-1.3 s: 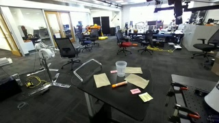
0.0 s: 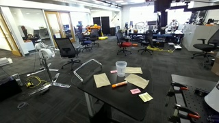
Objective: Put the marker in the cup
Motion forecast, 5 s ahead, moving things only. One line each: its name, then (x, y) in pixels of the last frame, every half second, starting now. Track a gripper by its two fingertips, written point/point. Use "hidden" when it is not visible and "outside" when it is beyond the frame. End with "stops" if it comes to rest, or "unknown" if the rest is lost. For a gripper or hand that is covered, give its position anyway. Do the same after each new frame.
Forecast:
gripper: (160, 32)/(162, 34) (143, 41)/(147, 45) (133, 50)/(138, 56) (128, 60)/(134, 66) (127, 64)/(133, 71) (127, 64)/(132, 71) (121, 68)/(127, 75) (120, 73)/(126, 80) (119, 76)/(124, 83) (116, 78)/(122, 84) (114, 80)/(119, 85)

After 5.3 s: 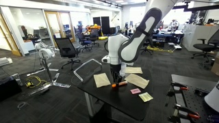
orange and white marker: (119, 84) (117, 82) (115, 80) (114, 69) (113, 59) (114, 54) (113, 53) (112, 50) hidden hidden hidden
gripper: (115, 82)/(117, 85) (115, 83)/(116, 84) (111, 79)/(112, 81) (109, 66)/(109, 67) (108, 56)/(108, 58) (110, 52)/(110, 53) (109, 51)/(109, 52) (108, 47)/(108, 48) (109, 40)/(108, 42) (114, 40)/(112, 41) (119, 45)/(116, 46)

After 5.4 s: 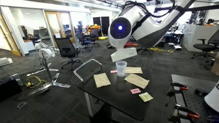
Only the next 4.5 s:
gripper: (117, 46)/(115, 47) (118, 47)/(116, 48) (119, 48)/(116, 48) (118, 47)/(116, 47) (121, 52)/(118, 52) (122, 55)/(119, 56) (123, 59)/(120, 59) (125, 57)/(117, 58) (127, 49)/(116, 51) (130, 41)/(118, 44)

